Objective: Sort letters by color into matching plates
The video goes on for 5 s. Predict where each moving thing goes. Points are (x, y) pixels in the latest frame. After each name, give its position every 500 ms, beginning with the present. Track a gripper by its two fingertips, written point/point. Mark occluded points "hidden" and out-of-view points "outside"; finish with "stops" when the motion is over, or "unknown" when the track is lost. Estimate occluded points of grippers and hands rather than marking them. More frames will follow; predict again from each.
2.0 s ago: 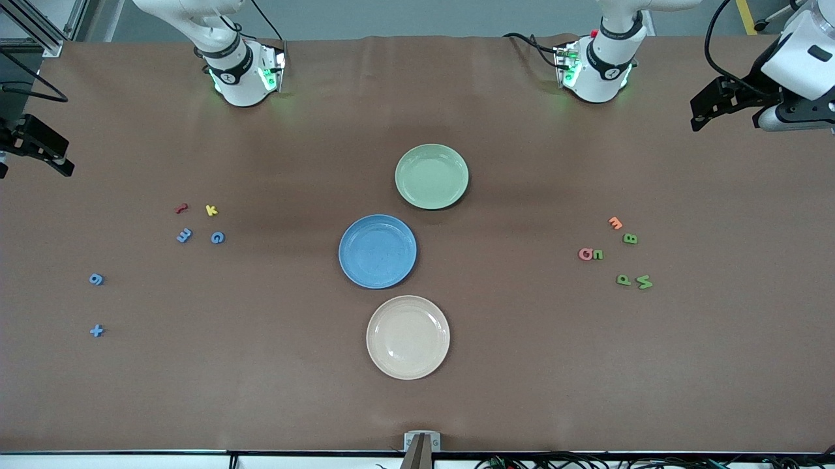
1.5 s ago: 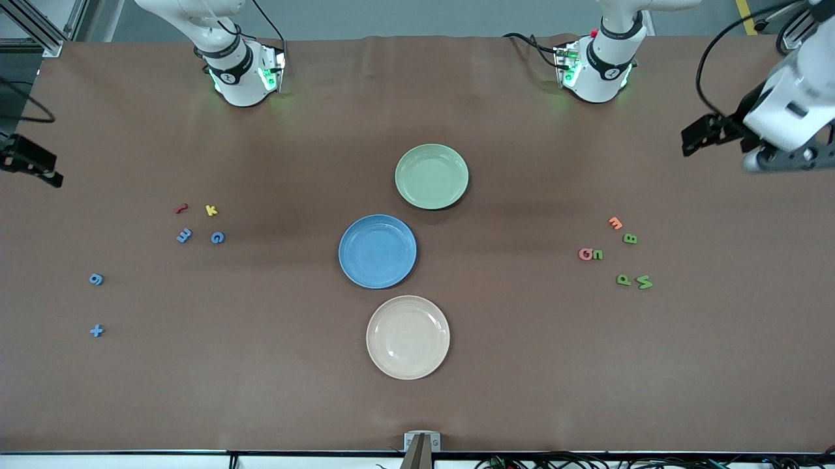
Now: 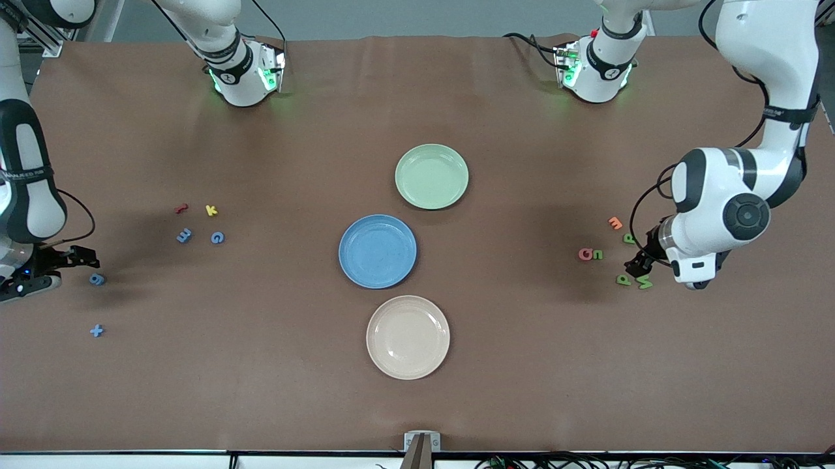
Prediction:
robot's left gripper: (628, 266)/(649, 238) (619, 268)/(628, 234) (613, 266)/(615, 232) (602, 267)/(601, 240) (599, 264)/(598, 243) (598, 263)/(597, 245) (598, 260)/(597, 251) (599, 251)/(599, 240) (526, 219)/(529, 210) (454, 195)/(458, 187) (439, 186)/(443, 178)
robot's right gripper: (60, 276)/(95, 265) (71, 286)/(106, 275) (82, 284)/(113, 274) (88, 284)/(103, 280) (88, 285)/(101, 281) (92, 289)/(104, 284) (120, 283)/(133, 277) (197, 275)/(211, 272) (285, 250)/(298, 250) (349, 238)/(362, 240) (372, 241)/(383, 243)

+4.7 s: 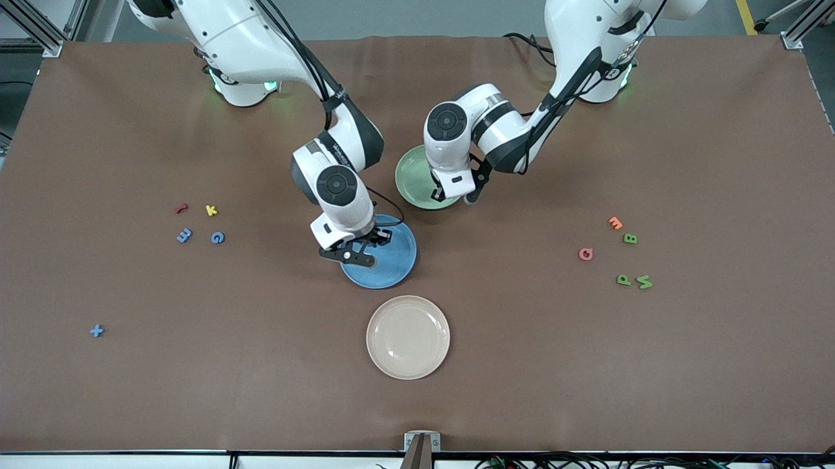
robot's left gripper: (444, 192)/(449, 183) (435, 182)/(440, 173) (435, 193)/(449, 166) (495, 237)/(521, 214) (576, 258)/(613, 250) (611, 270)/(645, 270) (609, 274)/(636, 277) (610, 279)/(635, 283) (612, 280)/(636, 284) stops
robot's right gripper: (363, 241)/(375, 243) (375, 239)/(386, 242) (359, 235)/(385, 242) (287, 251)/(323, 253) (186, 285)/(224, 280) (107, 310)/(144, 295) (83, 319)/(119, 300) (67, 341)/(103, 317) (71, 345)/(107, 321) (80, 343)/(109, 323) (86, 340)/(106, 326)

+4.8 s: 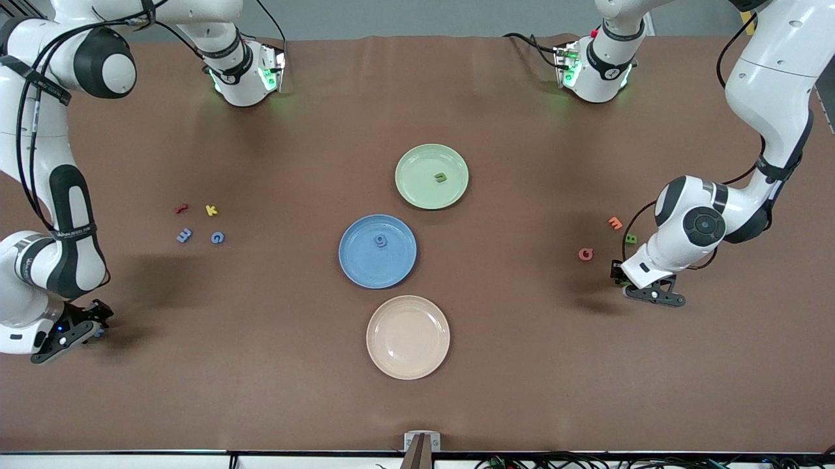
green letter p: (626, 283) hidden hidden hidden hidden hidden hidden hidden (419, 180) stops
robot's left gripper: (617, 282)/(636, 285) (617, 282)/(634, 285) (619, 283)/(634, 286) (602, 286)/(616, 290) (554, 275)/(567, 277) (483, 241)/(497, 241) (435, 202)/(448, 201) (415, 173)/(429, 171) (428, 194)/(459, 187) (498, 243)/(532, 236) (575, 272)/(608, 259)
robot's right gripper: (84, 340)/(106, 325) (86, 340)/(105, 327) (88, 338)/(99, 331) (90, 341)/(101, 333) (101, 343)/(112, 334) (137, 317)/(149, 310) (226, 290)/(238, 287) (315, 266)/(328, 266) (366, 261)/(378, 263) (381, 265)/(392, 267) (366, 257)/(396, 262)

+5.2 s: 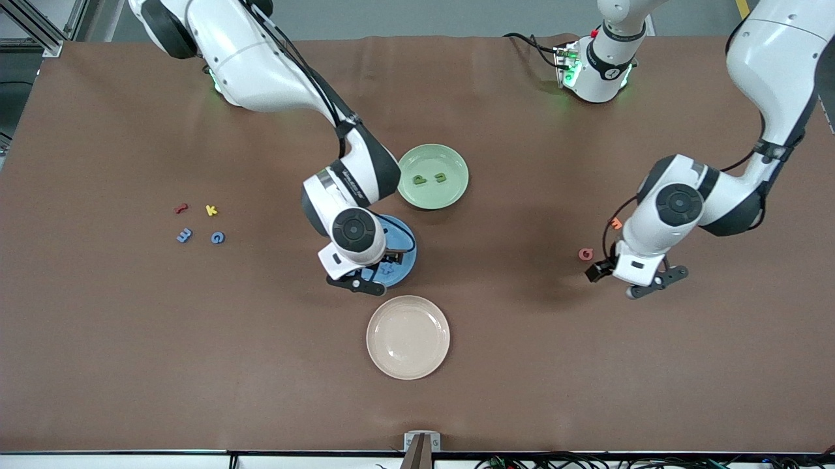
robot's left gripper: (596, 280)/(628, 266) (628, 287)/(657, 277) (638, 285)/(665, 279) (639, 285)/(664, 280) (639, 286)/(662, 281) (645, 287)/(656, 284) (635, 285)/(647, 283) (598, 269)/(610, 265) (527, 242)/(539, 238) (465, 206)/(477, 200) (431, 185)/(441, 179)
robot's right gripper: (354, 249)/(388, 257) (308, 240)/(345, 247) (244, 248)/(280, 250) (185, 265)/(220, 260) (199, 256)/(231, 250) (201, 251)/(232, 244) (198, 250)/(230, 243) (205, 245)/(231, 240) (211, 244)/(225, 241) (213, 244)/(224, 241) (219, 246)/(229, 244)

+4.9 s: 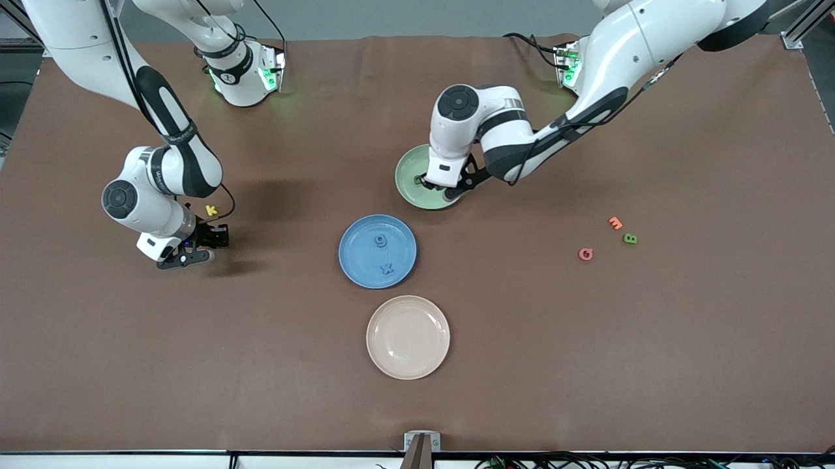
robot's left gripper: (436, 187)/(447, 181) (428, 186)/(438, 179) (427, 197)/(449, 182) (483, 221)/(512, 204) (544, 244)/(576, 230) (611, 251)/(644, 243) (635, 245)/(665, 243) (631, 245)/(659, 246) (626, 242)/(652, 243) (622, 240)/(645, 243) (622, 239)/(643, 242)
robot's right gripper: (215, 244)/(225, 242) (244, 252)/(255, 250) (317, 246)/(329, 246) (364, 244)/(374, 246) (355, 245)/(379, 248) (330, 232)/(365, 238) (256, 242)/(293, 244) (159, 257)/(196, 252) (145, 251)/(179, 244) (160, 245)/(193, 239) (167, 244)/(198, 238)

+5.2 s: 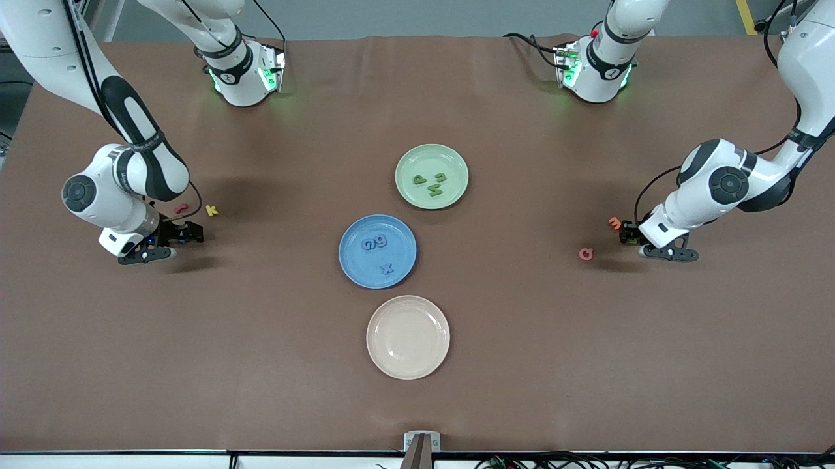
green letter B: (630, 238) hidden hidden hidden hidden hidden hidden (440, 199) stops
robot's left gripper: (623, 240)/(641, 242) (627, 243)/(640, 245) (616, 240)/(629, 242) (566, 224)/(580, 224) (491, 201)/(504, 198) (442, 192)/(454, 189) (429, 189)/(447, 183) (434, 224)/(465, 210) (497, 275)/(532, 263) (527, 301)/(565, 291) (608, 321)/(650, 311)
robot's right gripper: (168, 245)/(199, 239) (170, 244)/(199, 239) (182, 241)/(194, 239) (182, 241)/(194, 239) (179, 242)/(192, 239) (185, 252)/(199, 248) (261, 246)/(275, 245) (337, 246)/(351, 248) (371, 262)/(384, 264) (382, 258)/(401, 261) (372, 245)/(407, 250)

